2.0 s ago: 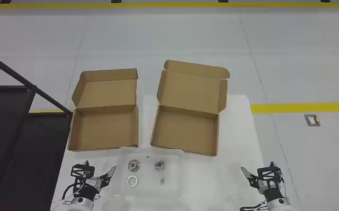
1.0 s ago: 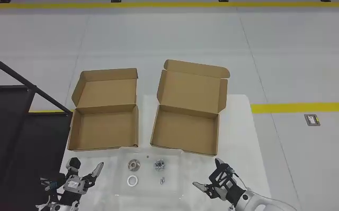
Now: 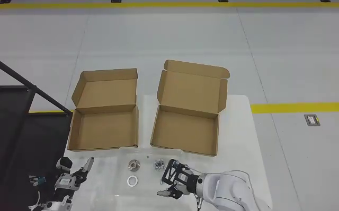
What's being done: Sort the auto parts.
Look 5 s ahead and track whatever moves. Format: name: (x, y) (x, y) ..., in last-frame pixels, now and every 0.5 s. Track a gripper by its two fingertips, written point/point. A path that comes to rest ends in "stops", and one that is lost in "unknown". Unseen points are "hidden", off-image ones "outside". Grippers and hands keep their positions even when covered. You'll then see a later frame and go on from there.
round perforated metal hub: (159, 165) (159, 165) (159, 165) (159, 165) (159, 165) (156, 157) (156, 144) (164, 125) (170, 126) (171, 126) hidden
robot's left gripper: (64, 158)/(94, 159) (64, 158)/(94, 159) (72, 159)/(100, 164) stops
robot's right gripper: (157, 196)/(172, 161) (156, 196)/(171, 161) (151, 190)/(158, 156) (152, 185)/(159, 153) (154, 175)/(160, 155) (149, 163)/(155, 148) (151, 157)/(158, 143) (161, 125)/(169, 115) (167, 128)/(174, 120) (163, 131)/(178, 116) (152, 136)/(169, 111)

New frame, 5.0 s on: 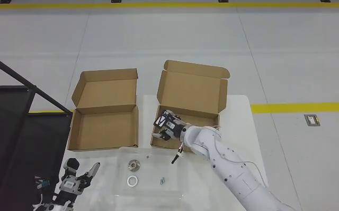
robot's right gripper: (152, 136)/(169, 111) (149, 184)/(154, 145) (150, 187)/(153, 149) (158, 189)/(159, 162) (162, 184)/(163, 168) (163, 188)/(162, 173) (163, 187)/(162, 173) (162, 183)/(162, 177) (161, 178)/(161, 177) (162, 182)/(162, 172) (163, 180)/(162, 171)

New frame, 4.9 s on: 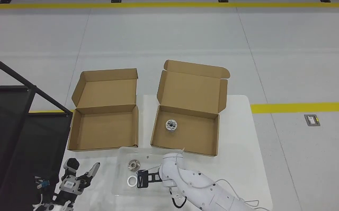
robot's right gripper: (163, 181)/(163, 171) (163, 177)/(163, 175) (158, 173)/(158, 171) (154, 157)/(155, 155) (155, 151)/(156, 149) (184, 132)/(185, 131) (186, 136)/(196, 128) (180, 140)/(202, 121) (147, 180)/(157, 143) (143, 191)/(150, 152) (135, 187)/(137, 168)

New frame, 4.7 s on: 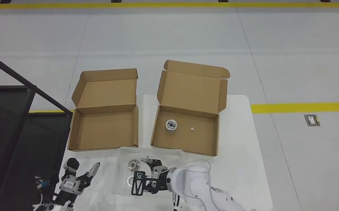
robot's left gripper: (72, 159)/(100, 164) (72, 159)/(100, 164) (72, 159)/(100, 164) (72, 159)/(100, 164) (72, 159)/(100, 164) (71, 158)/(99, 163) (79, 157)/(108, 173) (107, 155)/(135, 183) (113, 159)/(136, 189) (127, 161)/(141, 191) (131, 161)/(142, 183)
robot's right gripper: (140, 192)/(145, 156) (135, 192)/(136, 176) (135, 195)/(135, 179) (136, 195)/(135, 182) (133, 186)/(133, 172) (126, 184)/(125, 169) (140, 183)/(144, 165) (169, 204)/(184, 179) (169, 209)/(189, 177) outside/(203, 179) outside/(197, 177)

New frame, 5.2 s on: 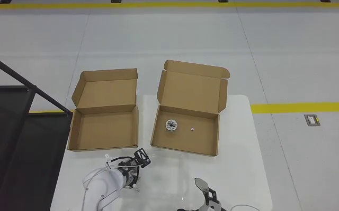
metal flange: (134, 167) (134, 167) (134, 167) (134, 167) (138, 166) (132, 160) (122, 154) (116, 147) (102, 128) (106, 130) (107, 130)
robot's left gripper: (128, 159)/(141, 181) (131, 160)/(140, 176) (131, 160)/(139, 173) (132, 162)/(138, 171) (138, 162)/(140, 166) (136, 157)/(138, 161) (119, 153)/(121, 158) (112, 138)/(115, 142) (100, 125)/(104, 125) (102, 125)/(110, 127) (92, 114)/(121, 127)

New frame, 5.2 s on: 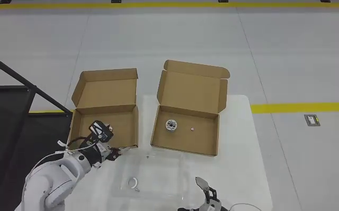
silver ring: (132, 183) (132, 183) (132, 183) (132, 183) (132, 183) (132, 183) (132, 183) (132, 181) (133, 174) (135, 167) (137, 159)
robot's left gripper: (107, 125)/(132, 150) (126, 146)/(137, 182) (130, 154)/(133, 191) (135, 164)/(133, 187) (137, 164)/(134, 183) (136, 167)/(133, 183) (136, 171)/(133, 183) (135, 171)/(133, 183) (135, 176)/(134, 178) (141, 165)/(141, 166) (138, 153)/(138, 153)

